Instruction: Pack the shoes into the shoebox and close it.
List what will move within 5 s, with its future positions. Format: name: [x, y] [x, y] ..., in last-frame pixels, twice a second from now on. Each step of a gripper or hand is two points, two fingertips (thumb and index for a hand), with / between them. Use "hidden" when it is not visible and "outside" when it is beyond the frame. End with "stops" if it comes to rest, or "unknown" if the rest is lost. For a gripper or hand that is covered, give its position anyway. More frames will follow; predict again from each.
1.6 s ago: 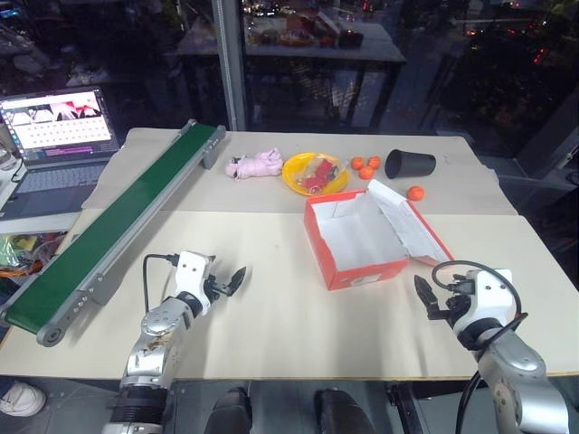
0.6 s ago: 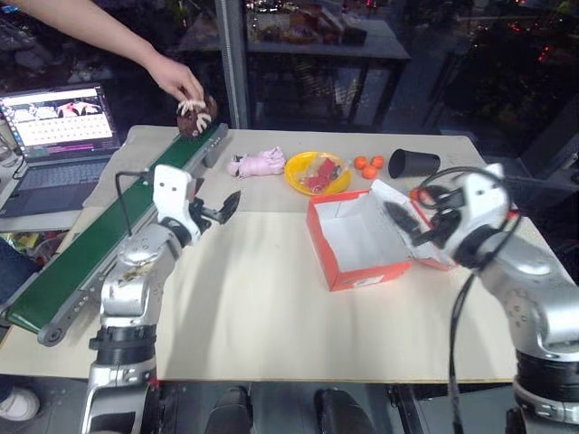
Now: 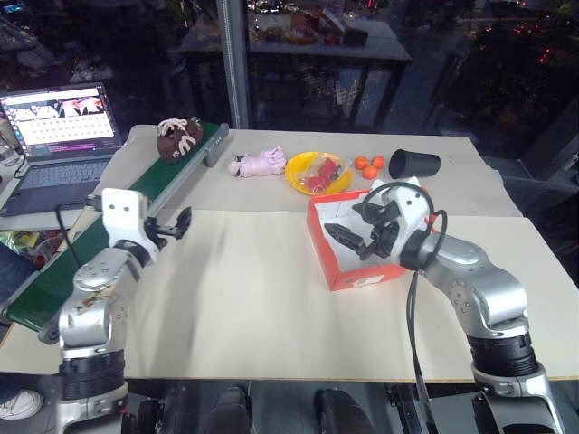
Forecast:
brown shoe with pink laces: [180, 139] [157, 161] [134, 184] [103, 208] [143, 184] [211, 156] [266, 145] [320, 133] [361, 128] [390, 170] [386, 238]
left gripper: [143, 198]/[190, 207] [104, 209]/[148, 213] [71, 221]/[113, 222] [62, 230]/[101, 234] [110, 202]/[145, 210] [177, 177]/[208, 187] [231, 168]/[259, 178] [285, 159]/[309, 170] [271, 164]/[298, 174] [245, 176]/[276, 186] [243, 186]/[274, 194]
right gripper: [325, 224]/[352, 207] [298, 233]/[323, 213] [277, 239]/[301, 216] [288, 237]/[312, 214] [297, 226]/[323, 207] [306, 199]/[331, 186] [320, 164]/[339, 158] [333, 130]/[347, 130] [368, 127]/[380, 125] [397, 171]/[406, 159] [387, 234]/[394, 210]

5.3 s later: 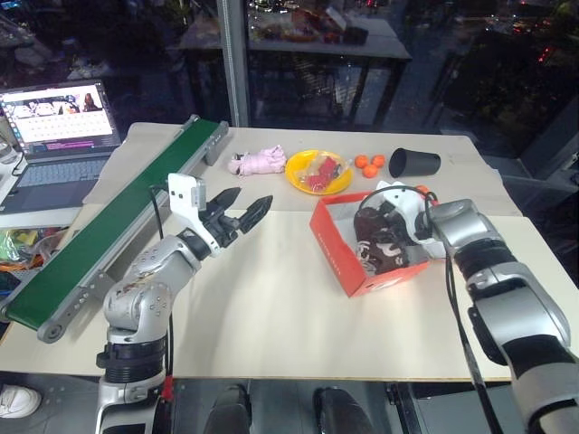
brown shoe with pink laces: hidden hidden [194, 101] [195, 125] [177, 144] [160, 164] [134, 184] [122, 197] [175, 157] [307, 128] [327, 131]
left gripper: [241, 187]/[272, 195] [223, 188]/[255, 197] [186, 208]/[220, 216] [154, 216]/[192, 222] [125, 205]/[167, 211] [99, 193]/[141, 198] [99, 193]/[137, 201] [102, 198]/[140, 212] [157, 156]/[181, 154] [291, 114]/[307, 116] [314, 122]/[330, 124]
right gripper: [373, 237]/[380, 210] [340, 198]/[363, 175] [302, 224]/[327, 205] [280, 239]/[305, 220] [276, 247]/[300, 225] [273, 252]/[296, 227] [279, 248]/[301, 223] [283, 246]/[306, 220] [280, 203]/[306, 187] [324, 118]/[337, 120] [340, 121]/[350, 122]
human hand: outside outside [184, 85]/[200, 89] [190, 99]/[208, 105] outside outside outside outside outside outside outside

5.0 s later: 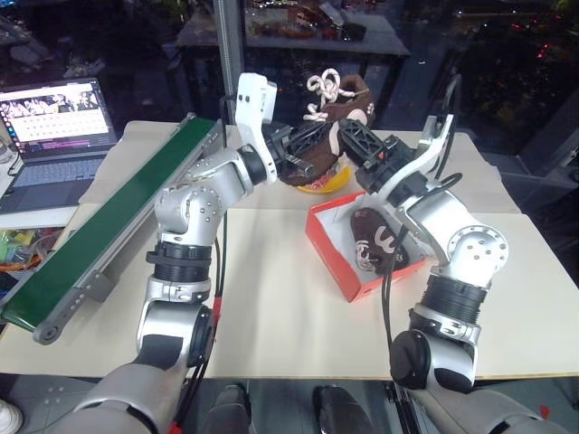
brown shoe with pink laces: [379, 242] [379, 242] [379, 242] [379, 242] [379, 242] [379, 242] [379, 242] [379, 242] [379, 242] [369, 235] [351, 229]
brown shoe with pink laces: [327, 131] [352, 177] [371, 222] [357, 244] [347, 250] [352, 251] [357, 252] [352, 250] [348, 249] [338, 242] [318, 234]
red shoebox with hinged lid: [377, 241] [377, 241] [377, 241] [377, 241] [377, 241] [377, 241] [377, 241] [377, 241] [377, 241] [376, 223] [367, 208]
left gripper: [314, 122]/[330, 124] [285, 136]/[306, 139] [263, 147]/[288, 152] [261, 165]/[287, 173] [253, 171]/[281, 180] [271, 185]/[294, 202] [289, 200]/[307, 223] [292, 184]/[303, 211] [282, 184]/[293, 210] [281, 181]/[293, 207] [282, 178]/[294, 204]
right gripper: [340, 121]/[350, 122] [361, 164]/[371, 161] [373, 210]/[383, 203] [355, 238]/[365, 226] [333, 236]/[344, 220] [365, 231]/[379, 221] [396, 226]/[414, 222] [435, 265]/[447, 265] [428, 263]/[437, 259] [417, 241]/[425, 237] [397, 228]/[406, 225]

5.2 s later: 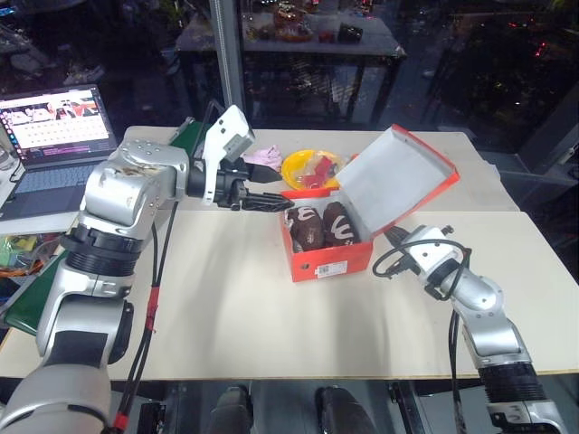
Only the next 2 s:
red shoebox with hinged lid: [359, 207] [327, 225] [321, 240] stops
left gripper: [282, 178]/[295, 204] [284, 177]/[296, 204] [263, 192]/[277, 216] [239, 216]/[258, 234] [216, 238]/[238, 250]
right gripper: [384, 231]/[393, 226] [366, 220]/[373, 213] [296, 222]/[307, 217] [343, 249]/[365, 245] [405, 267]/[441, 265]

